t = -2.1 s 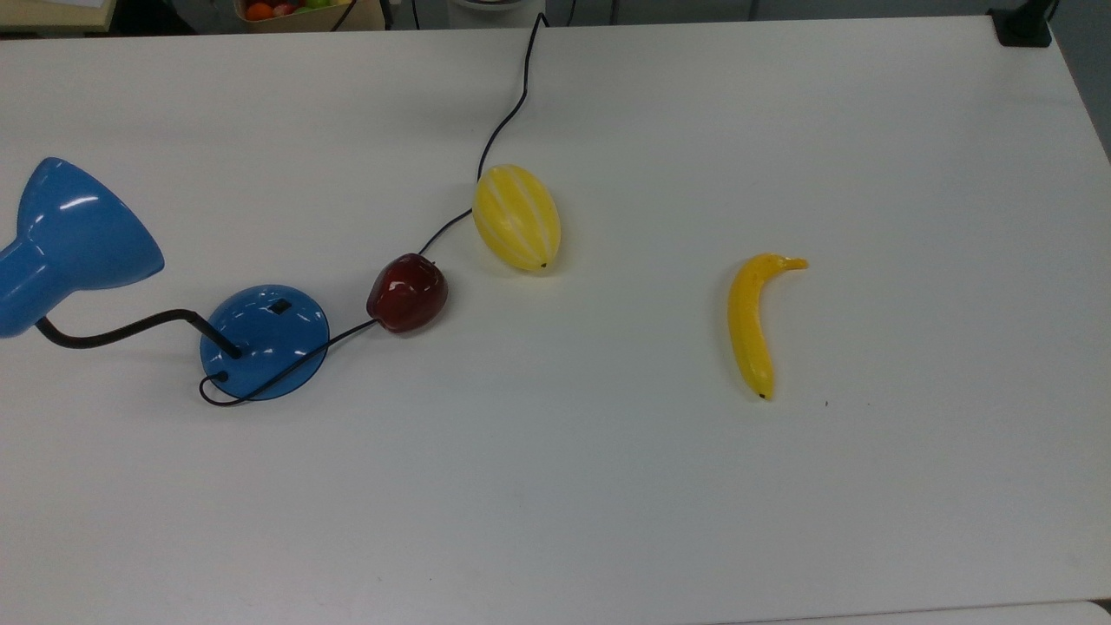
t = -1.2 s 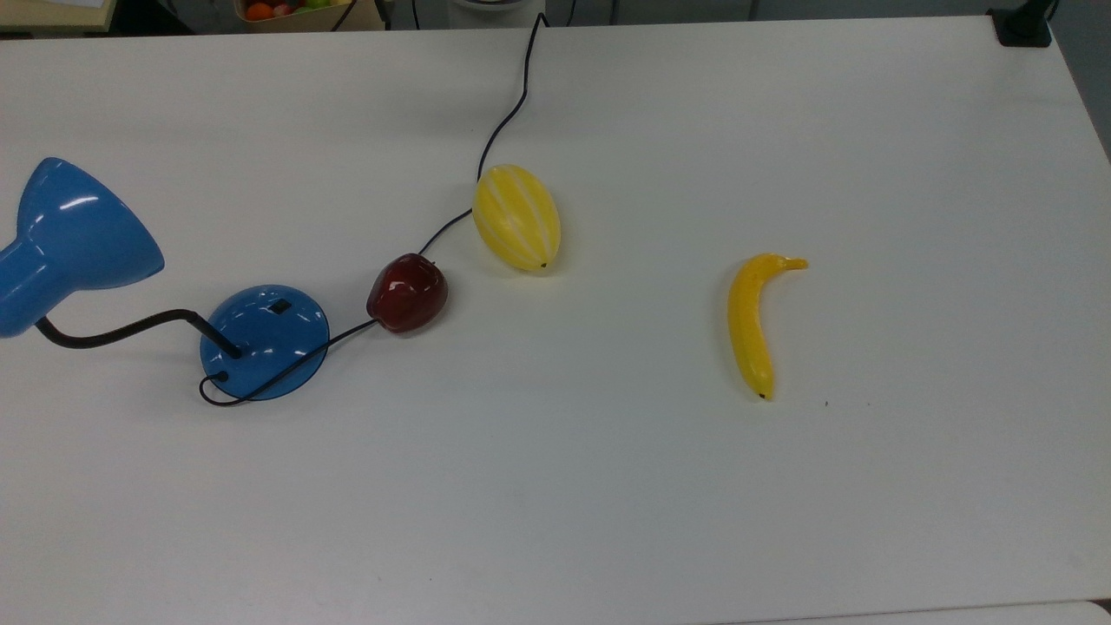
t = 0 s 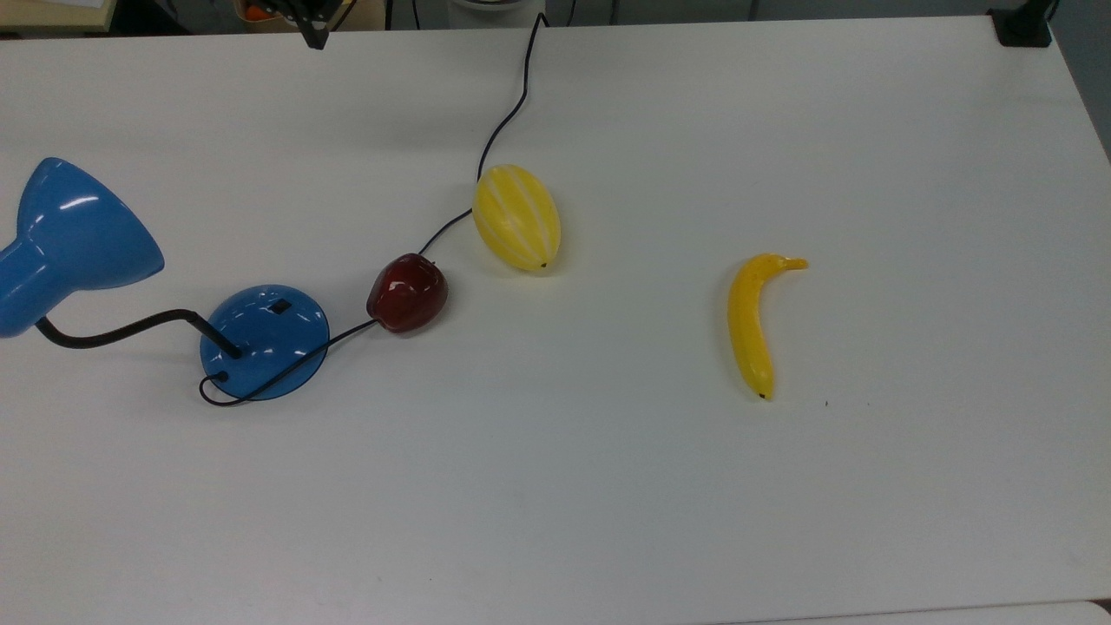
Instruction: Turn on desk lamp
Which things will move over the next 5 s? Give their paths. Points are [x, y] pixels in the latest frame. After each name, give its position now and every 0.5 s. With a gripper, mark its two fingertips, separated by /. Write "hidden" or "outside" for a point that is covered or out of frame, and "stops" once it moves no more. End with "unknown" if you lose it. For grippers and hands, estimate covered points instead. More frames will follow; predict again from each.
gripper: [315, 45]/[316, 45] [308, 49]/[309, 49] [303, 69]/[304, 69] [304, 103]/[305, 103] [273, 216]/[273, 216] [272, 261]/[273, 261] [286, 292]/[287, 292] [283, 300]/[284, 301] [284, 312]/[284, 312] stops

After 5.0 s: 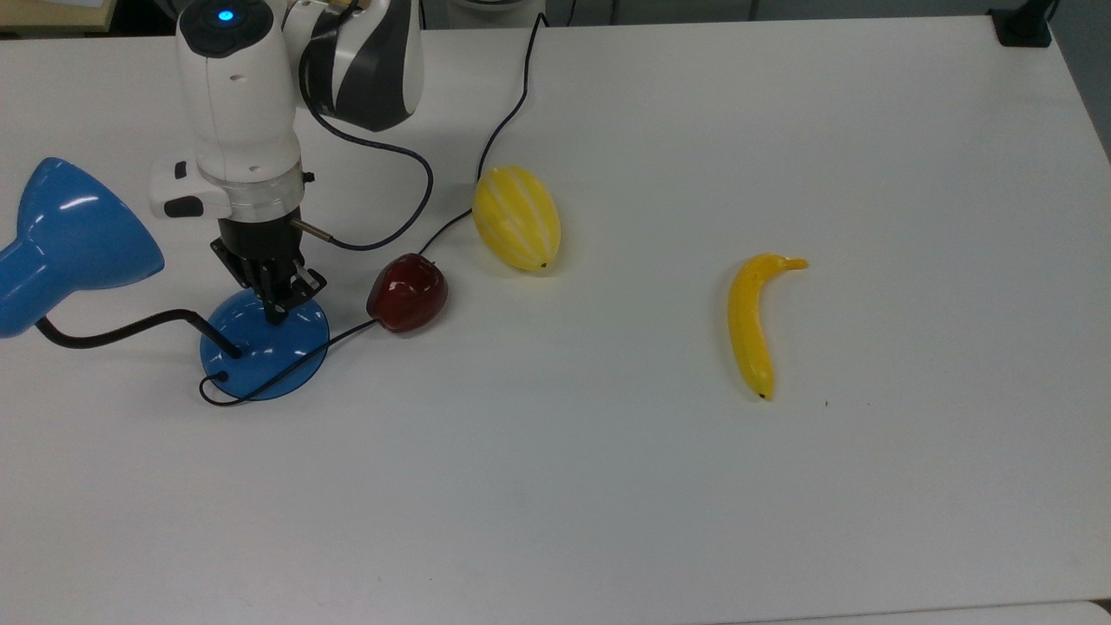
gripper: [280, 319]/[281, 320] [278, 316]/[278, 316] [273, 310]/[274, 310] [268, 301]/[268, 301] [271, 298]/[272, 298] [274, 299]/[274, 300] [274, 300]/[274, 300] [273, 302]/[274, 303] [273, 302]/[273, 303] [258, 276]/[259, 277] [280, 150]/[311, 162]

